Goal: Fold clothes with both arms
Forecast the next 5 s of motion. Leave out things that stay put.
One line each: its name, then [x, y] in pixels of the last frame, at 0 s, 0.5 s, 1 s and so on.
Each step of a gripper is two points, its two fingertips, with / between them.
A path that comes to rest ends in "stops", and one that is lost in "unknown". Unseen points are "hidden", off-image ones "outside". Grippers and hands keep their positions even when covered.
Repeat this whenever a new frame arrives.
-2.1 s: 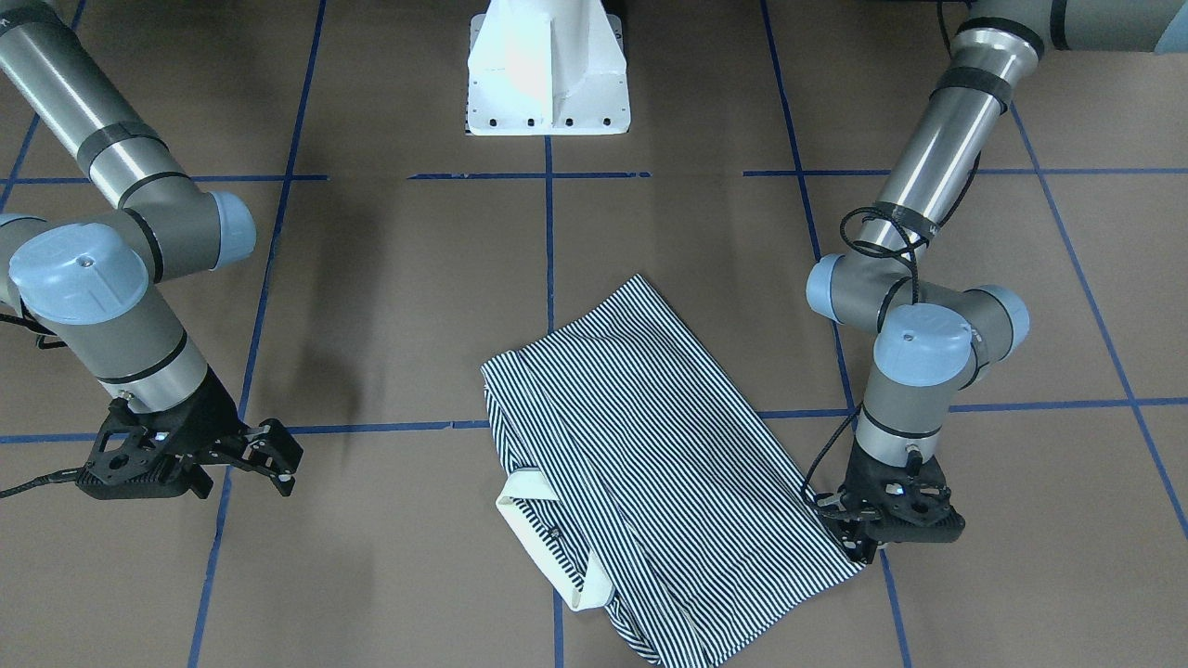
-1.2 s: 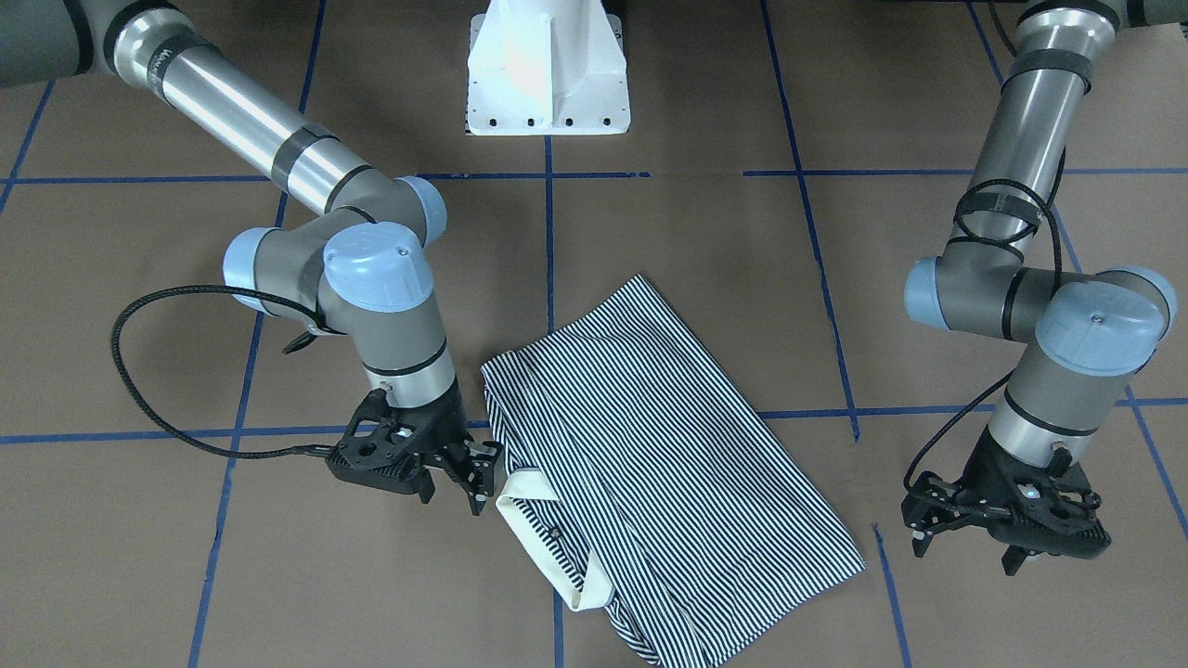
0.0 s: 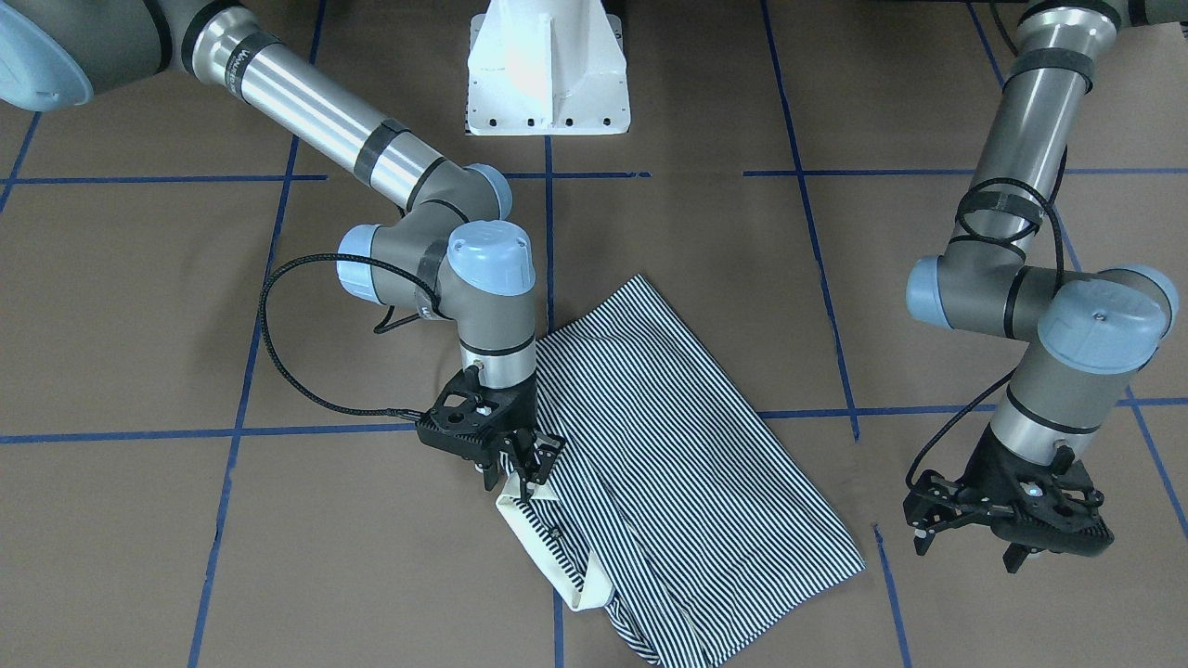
striped shirt with white collar: [659, 482] [660, 482] [661, 482] [620, 469] [580, 454] [560, 438] [548, 429] stops
robot's left gripper: [1004, 567]/[920, 550] [1004, 567]/[920, 550] [1004, 567]/[920, 550] [1002, 565]/[919, 548] [997, 565]/[912, 546] [988, 559]/[905, 539] [986, 553]/[903, 533] [985, 551]/[902, 532] [980, 548]/[898, 529] stops
robot's right gripper: [527, 499]/[494, 488] [525, 503]/[492, 492] [523, 499]/[519, 498] [497, 473]/[493, 471] [441, 399]/[437, 399] [421, 373]/[414, 372] [430, 375]/[383, 370] [463, 328]/[395, 327] [498, 287]/[433, 296] [497, 277]/[464, 283] [492, 271]/[472, 276]

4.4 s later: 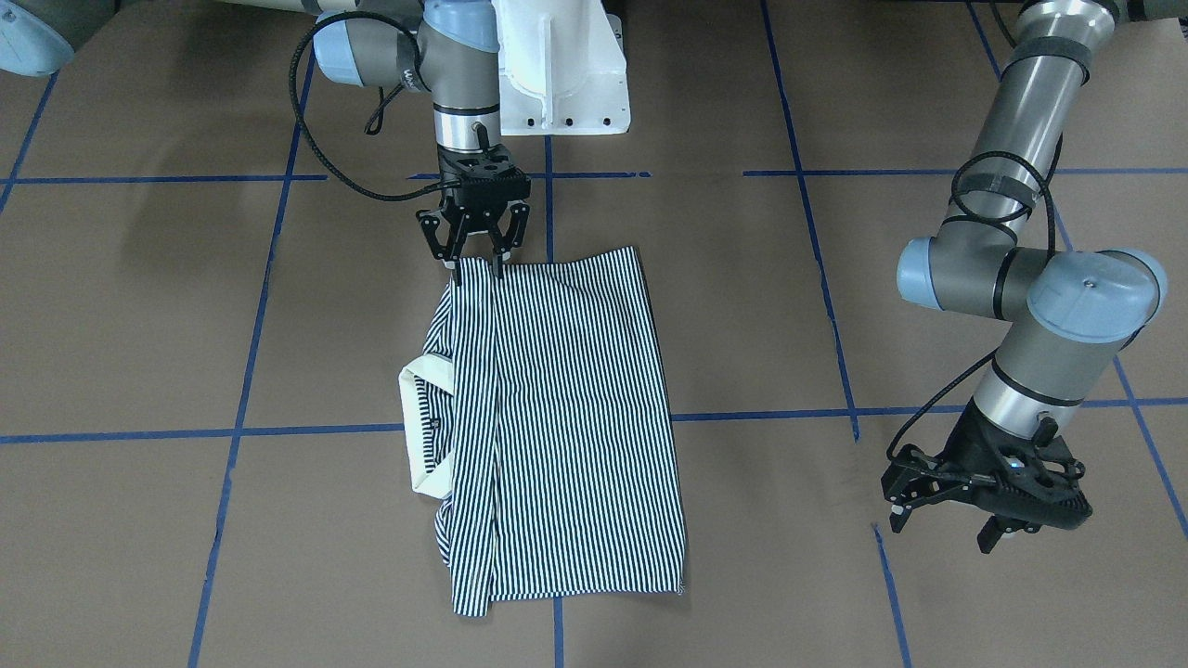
robot's right gripper: [498, 277]/[459, 284] [493, 272]/[472, 277] [494, 267]/[473, 273] [487, 273]/[474, 276] [462, 276]/[461, 276] [408, 280]/[407, 280] [403, 277]/[400, 277] [433, 267]/[411, 269] [477, 298]/[412, 304] [485, 337]/[440, 343] [486, 368]/[449, 373]

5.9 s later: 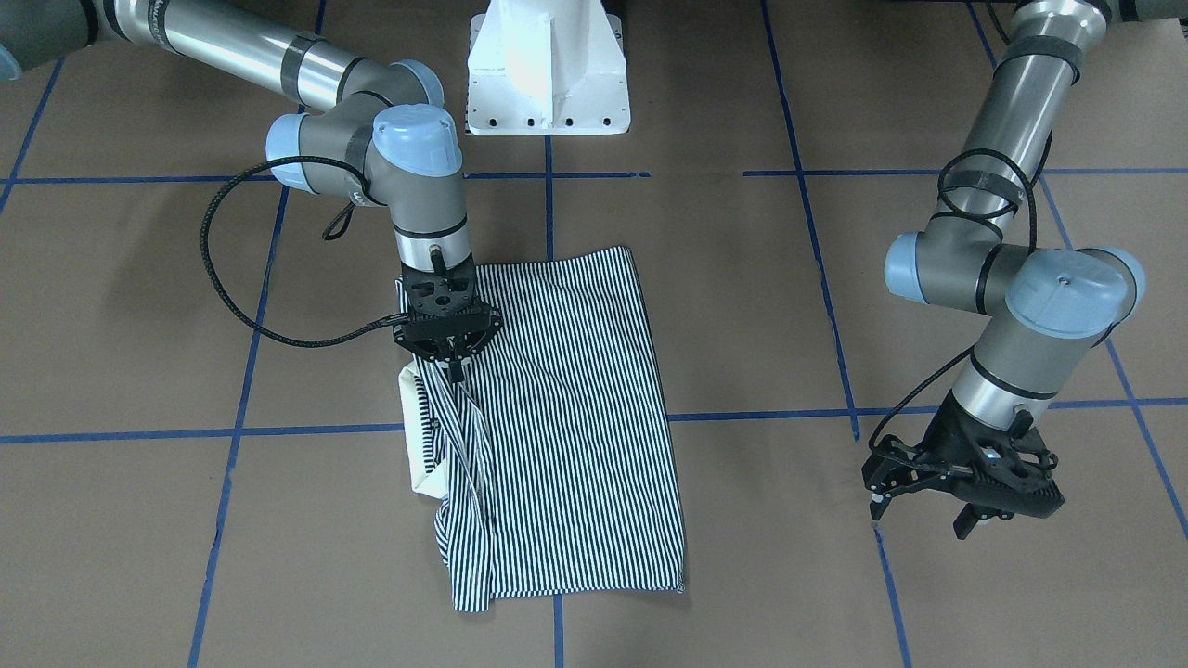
robot's left gripper: [953, 533]/[875, 515] [950, 532]/[872, 513] [950, 532]/[872, 513] [943, 531]/[866, 511] [934, 531]/[855, 508] [932, 529]/[852, 506] [931, 529]/[850, 505] [929, 528]/[848, 504] stops
robot's right gripper: [458, 379]/[457, 379] [413, 373]/[413, 373] [403, 373]/[386, 376] [432, 400]/[368, 408] [463, 433]/[390, 443] [445, 429]/[373, 442] [423, 437]/[350, 451] [350, 462]/[273, 478] [404, 487]/[324, 500] [468, 484]/[390, 494] [464, 481]/[389, 490]

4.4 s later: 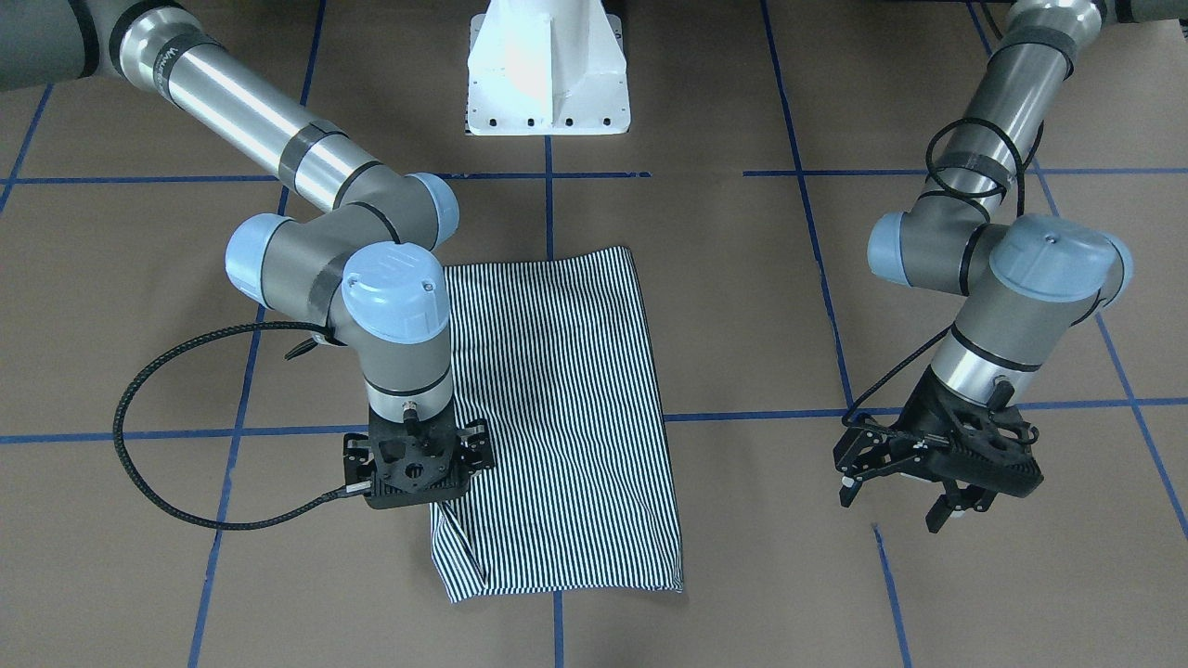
robot's left gripper: [925, 526]/[845, 502] [920, 525]/[840, 500] [917, 524]/[837, 498] [909, 520]/[830, 495] [903, 516]/[825, 492] [902, 509]/[825, 485] [901, 508]/[824, 484] [900, 508]/[823, 483] [895, 505]/[818, 481] [853, 478]/[779, 456] [755, 362]/[689, 340]
robot's right gripper: [464, 486]/[386, 497] [466, 480]/[391, 489] [441, 489]/[366, 499] [371, 515]/[292, 527] [360, 529]/[278, 540] [463, 517]/[384, 525] [465, 537]/[388, 544] [442, 550]/[365, 558] [372, 582]/[288, 594] [378, 566]/[292, 575] [404, 460]/[325, 469]

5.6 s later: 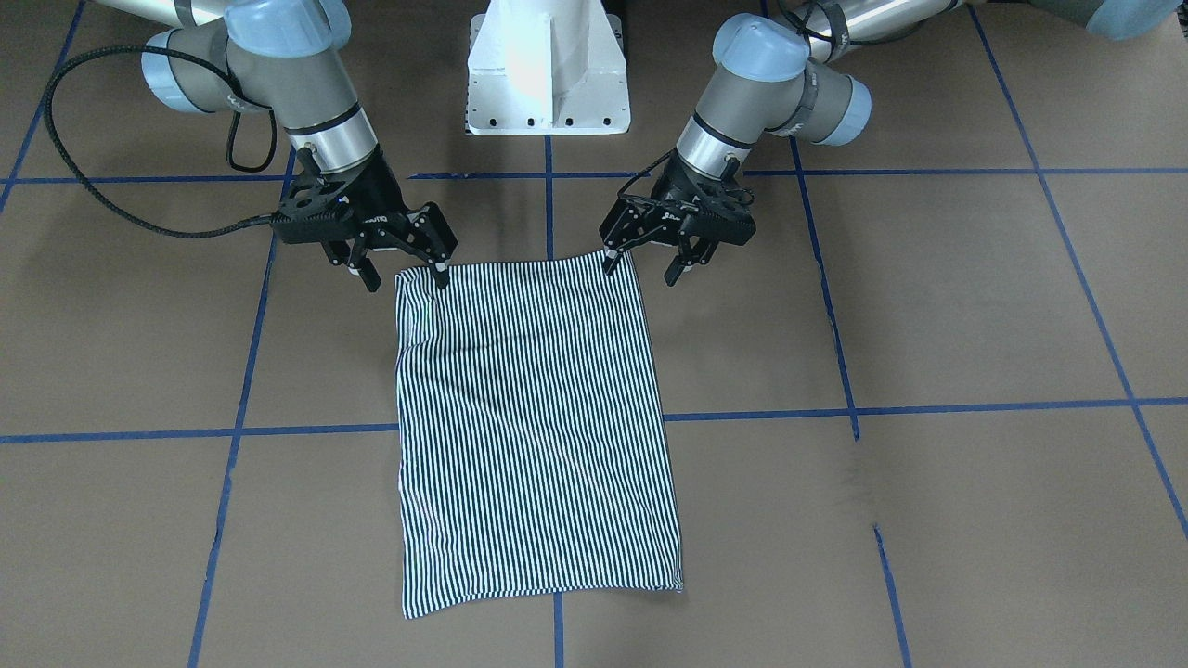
robot's left gripper: [664, 285]/[608, 274] [630, 260]/[597, 259] [633, 261]/[602, 262] [633, 259]/[603, 260] [630, 256]/[600, 257] [630, 256]/[602, 257] [614, 257]/[613, 257] [610, 254]/[609, 254] stops
robot's right gripper: [443, 288]/[380, 291] [435, 254]/[380, 261] [432, 253]/[377, 260] [430, 256]/[376, 262] [430, 257]/[376, 263] [431, 256]/[377, 262] [431, 256]/[377, 262] [453, 261]/[400, 260] [471, 277]/[423, 260] [469, 303]/[429, 284] [481, 302]/[441, 283]

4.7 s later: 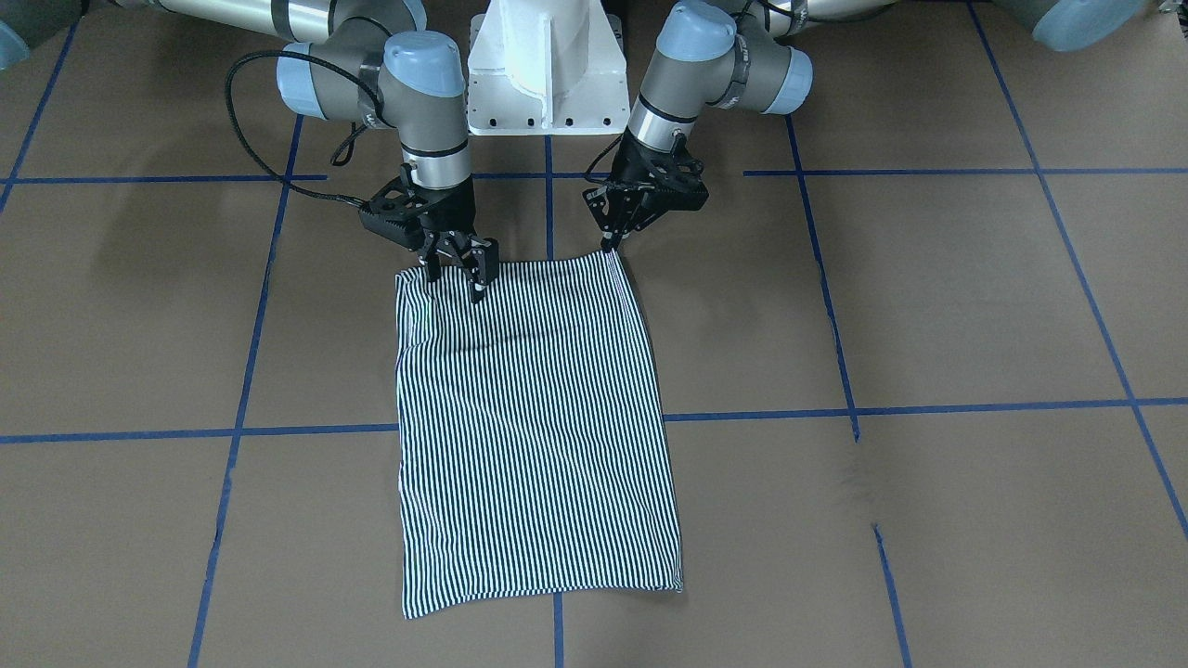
striped shirt with white collar: [533, 430] [533, 430] [533, 430] [533, 430] [533, 430] [532, 430] [532, 429] [531, 429] [531, 428] [545, 350] [555, 289]
robot's left gripper: [606, 251]/[605, 251] [606, 251]/[605, 251] [607, 251]/[606, 251] [607, 251]/[606, 251] [607, 251]/[606, 251] [606, 251]/[605, 251] [606, 251]/[605, 251] [605, 251]/[604, 251] [602, 247]/[602, 247] [602, 193]/[600, 193] [631, 89]/[630, 89]
robot's right gripper: [477, 301]/[437, 282] [482, 302]/[441, 282] [487, 297]/[444, 275] [480, 300]/[437, 277] [479, 302]/[437, 280] [482, 307]/[442, 285] [479, 307]/[446, 289] [466, 299]/[461, 297] [470, 295]/[467, 294] [483, 263]/[480, 262] [486, 145]/[483, 144]

